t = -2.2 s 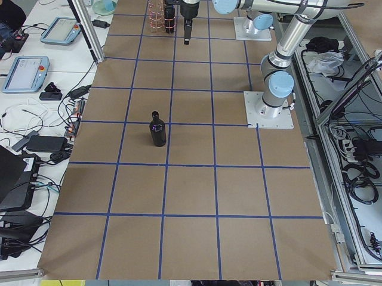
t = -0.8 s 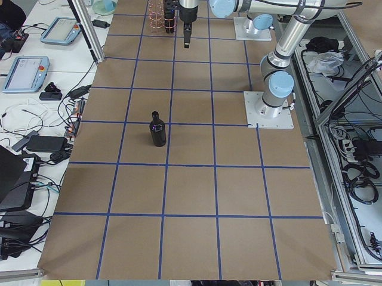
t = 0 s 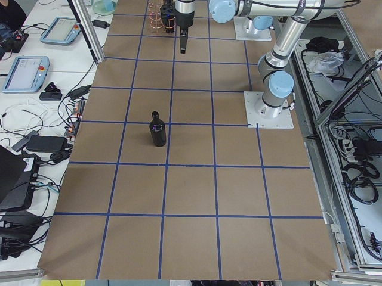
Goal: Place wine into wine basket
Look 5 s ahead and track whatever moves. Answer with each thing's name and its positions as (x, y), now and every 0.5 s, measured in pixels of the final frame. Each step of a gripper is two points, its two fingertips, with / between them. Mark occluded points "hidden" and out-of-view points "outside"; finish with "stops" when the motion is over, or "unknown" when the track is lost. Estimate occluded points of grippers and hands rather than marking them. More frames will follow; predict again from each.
dark wine bottle: (158, 130) (158, 130) (158, 130) (158, 130) (158, 130) (158, 130) (158, 130) (158, 130) (158, 126) (163, 102) (168, 81)
robot's left gripper: (183, 53)/(184, 41) (173, 74)/(176, 60) (161, 101)/(166, 86) (151, 120)/(157, 104) (149, 126)/(154, 110) (150, 126)/(155, 112) (153, 126)/(156, 113) (155, 124)/(157, 117) (156, 122)/(157, 116) (158, 94)/(159, 89) (170, 68)/(171, 63)

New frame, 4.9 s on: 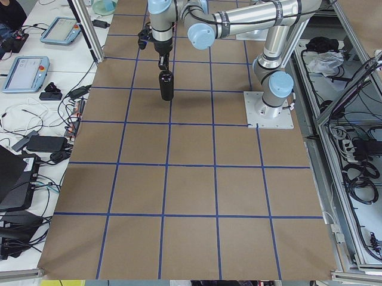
dark wine bottle: (166, 83) (177, 74) (188, 65) (195, 61) (198, 62) (201, 63) stops
robot's left gripper: (166, 72)/(167, 67) (182, 55)/(183, 51) (191, 51)/(192, 46) (197, 50)/(197, 46) (200, 51)/(200, 48) (201, 53)/(201, 49) (201, 52)/(201, 48) (195, 49)/(196, 38) (181, 52)/(181, 42) (174, 65)/(174, 53) (175, 75)/(174, 62)
robot's right gripper: outside outside outside outside outside outside outside outside outside outside (185, 1)/outside

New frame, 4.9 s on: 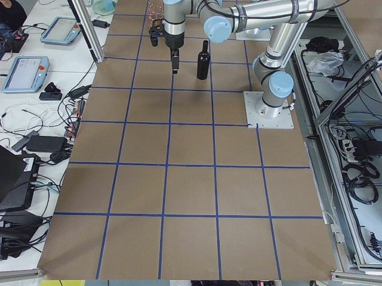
dark wine bottle: (204, 63) (204, 63) (204, 63) (204, 63) (204, 63) (204, 63) (204, 63) (204, 63) (203, 54) (199, 34) hidden
robot's left gripper: (175, 74)/(174, 60) (176, 79)/(174, 65) (176, 80)/(174, 66) (176, 80)/(175, 67) (177, 81)/(175, 68) (177, 82)/(175, 68) (177, 82)/(175, 68) (178, 82)/(176, 68) (178, 81)/(176, 67) (178, 79)/(177, 66) (179, 66)/(179, 53)
robot's right gripper: outside (188, 10)/(189, 2) (190, 28)/(191, 19) (196, 41)/(197, 32) (202, 49)/(203, 38) (204, 50)/(204, 41) (205, 51)/(205, 43) (205, 51)/(205, 46) (204, 48)/(204, 45) (201, 21)/(201, 18) outside

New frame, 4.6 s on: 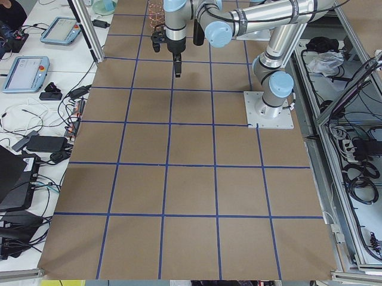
dark wine bottle: (199, 29) hidden hidden hidden (169, 4) (169, 5) (168, 6) (168, 7) (168, 9) stops
robot's left gripper: (178, 77)/(177, 64) (180, 63)/(179, 50) (184, 57)/(184, 45) (186, 55)/(186, 43) (186, 54)/(186, 42) (187, 56)/(187, 44) (188, 55)/(188, 43) (188, 57)/(189, 45) stops
robot's right gripper: (201, 12)/(201, 9) outside outside outside outside outside outside outside outside stops

